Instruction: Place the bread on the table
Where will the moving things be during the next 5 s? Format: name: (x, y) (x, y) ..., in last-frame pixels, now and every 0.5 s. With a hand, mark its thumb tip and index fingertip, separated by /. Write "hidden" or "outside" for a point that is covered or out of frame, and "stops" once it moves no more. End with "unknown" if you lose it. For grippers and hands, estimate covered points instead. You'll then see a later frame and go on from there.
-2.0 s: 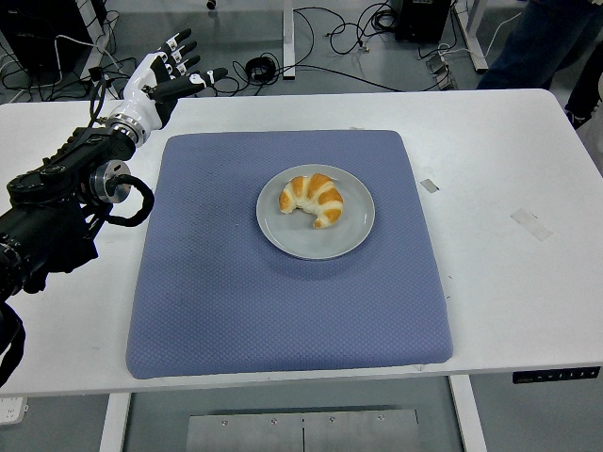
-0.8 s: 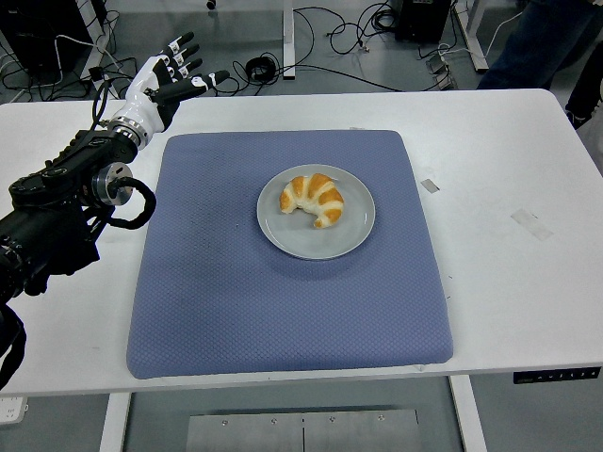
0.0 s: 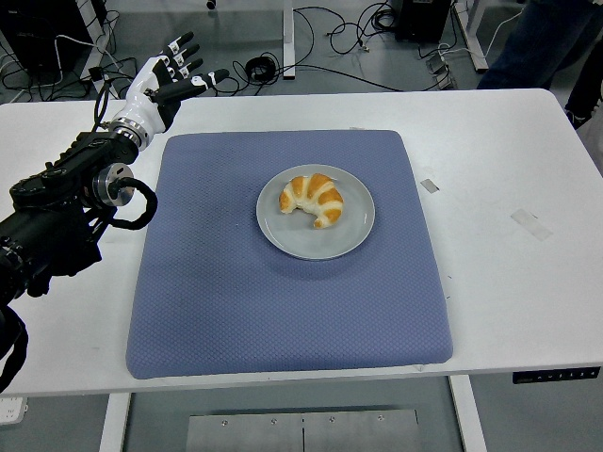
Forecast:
white and black robot hand: (227, 73)/(192, 35) (242, 76)/(208, 36) (266, 82)/(248, 20) (288, 107)/(301, 31) (310, 178)/(352, 115) (296, 205)/(344, 152) (294, 220)/(341, 168) (291, 225)/(335, 171) (296, 206)/(334, 156) (302, 223)/(349, 172) (304, 221)/(341, 182)

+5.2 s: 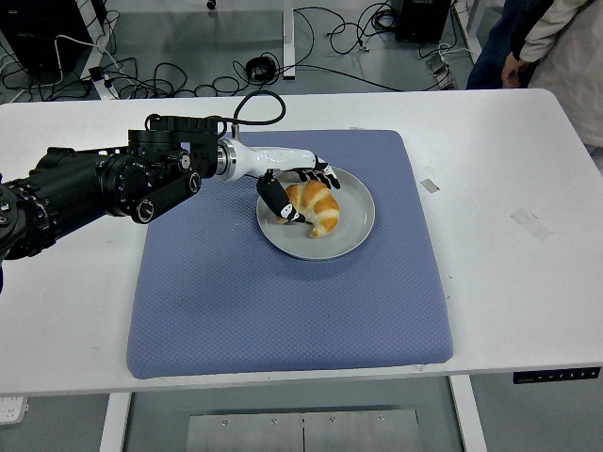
croissant bread: (309, 206) (302, 200) (273, 173) (219, 167) (206, 178) (205, 180) (207, 180) (210, 183) (210, 186) stops
white and black robot hand: (304, 220)/(338, 186) (302, 205)/(326, 186) (274, 178)/(297, 160) (221, 172)/(240, 153) (208, 183)/(226, 163) (207, 185)/(224, 165) (207, 185)/(226, 161) (209, 187)/(231, 157) (210, 178)/(235, 121) (198, 121)/(206, 54) (188, 53)/(170, 0)

